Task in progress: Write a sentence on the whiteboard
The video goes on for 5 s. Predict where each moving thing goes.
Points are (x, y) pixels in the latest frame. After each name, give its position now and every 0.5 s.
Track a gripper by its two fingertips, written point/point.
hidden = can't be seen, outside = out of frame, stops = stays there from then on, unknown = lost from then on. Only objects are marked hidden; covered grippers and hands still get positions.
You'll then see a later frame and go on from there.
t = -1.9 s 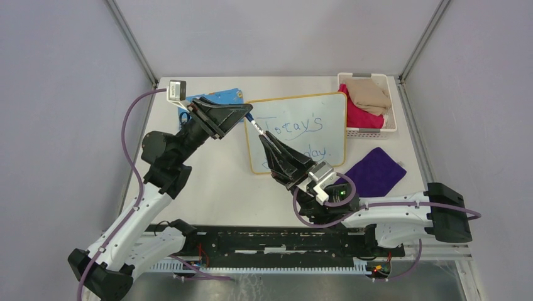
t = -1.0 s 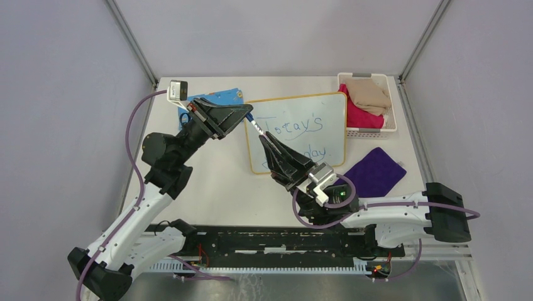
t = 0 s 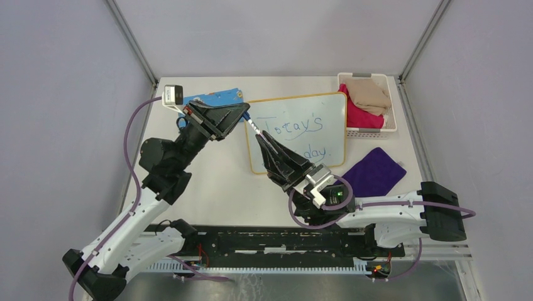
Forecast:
white marker with blue cap: (260, 133) (257, 130) (252, 124) (256, 127) (262, 129) (263, 130) (263, 131) (259, 134) (223, 139) (229, 156) (233, 156)
robot's left gripper: (250, 105)/(249, 105) (253, 108)/(252, 108) (261, 130)/(257, 135) (249, 117)/(252, 121) (252, 115)/(255, 117) (259, 113)/(260, 114) (263, 115)/(263, 115) (258, 118)/(258, 118) (220, 121)/(221, 121) (236, 142)/(237, 143) (239, 142)/(240, 143)
robot's right gripper: (259, 132)/(262, 130) (257, 130)/(260, 128) (250, 124)/(253, 122) (259, 129)/(261, 127) (264, 132)/(267, 130) (267, 134)/(269, 132) (266, 135)/(268, 133) (256, 148)/(272, 130) (263, 166)/(281, 140) (242, 166)/(252, 143) (228, 167)/(230, 159)

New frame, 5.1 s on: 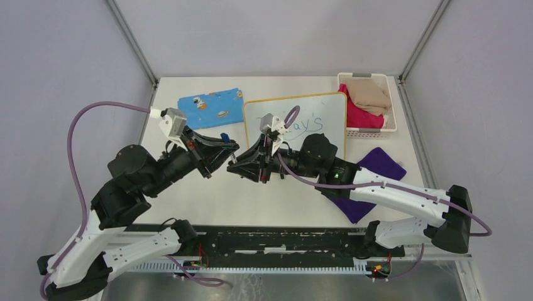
white marker with blue cap: (233, 156) (237, 157) (240, 155) (244, 154) (244, 150) (244, 150) (244, 152) (244, 153) (236, 155) (226, 159) (217, 162)
robot's left gripper: (239, 142)/(240, 143) (229, 135)/(238, 143) (241, 138)/(241, 138) (248, 140)/(248, 140) (244, 148)/(253, 157) (241, 145)/(249, 153) (241, 140)/(248, 148) (250, 147)/(251, 149) (244, 144)/(244, 144) (225, 145)/(225, 145) (219, 157)/(219, 157)
robot's right gripper: (228, 166)/(229, 162) (233, 164)/(233, 164) (236, 164)/(236, 164) (241, 163)/(241, 162) (239, 156)/(239, 156) (239, 156)/(239, 155) (239, 159)/(239, 159) (239, 159)/(239, 159) (239, 169)/(244, 152) (278, 167)/(291, 152) (293, 165)/(309, 152)

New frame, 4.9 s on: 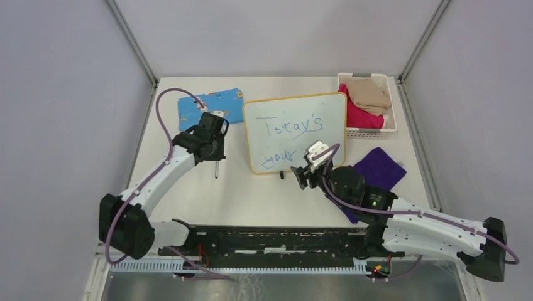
robot's left gripper: (218, 155)/(218, 155) (221, 162)/(221, 162) (223, 162)/(223, 162) (224, 162)/(225, 162) (224, 161)/(226, 161) (223, 161)/(227, 160) (223, 160)/(228, 160) (223, 160)/(227, 160) (214, 162)/(229, 159) (205, 148)/(227, 145) (195, 132)/(219, 127)
robot's right gripper: (292, 166)/(307, 154) (304, 160)/(322, 150) (306, 160)/(323, 150) (307, 161)/(325, 150) (312, 158)/(331, 148) (316, 155)/(335, 146) (316, 155)/(335, 146) (316, 155)/(335, 146) (316, 155)/(335, 146) (314, 156)/(332, 147) (307, 157)/(332, 147)

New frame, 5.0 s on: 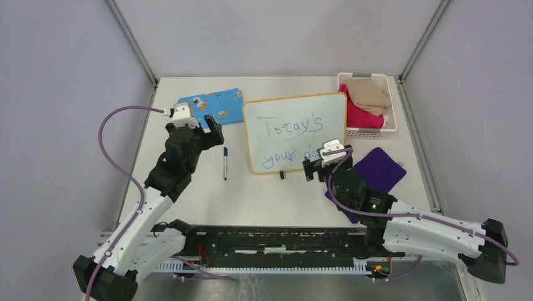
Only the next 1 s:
robot's left gripper: (195, 130)/(219, 124) (194, 91)/(218, 82) (214, 103)/(238, 100)
robot's right gripper: (306, 156)/(332, 147) (310, 100)/(340, 99) (334, 108)/(366, 105)

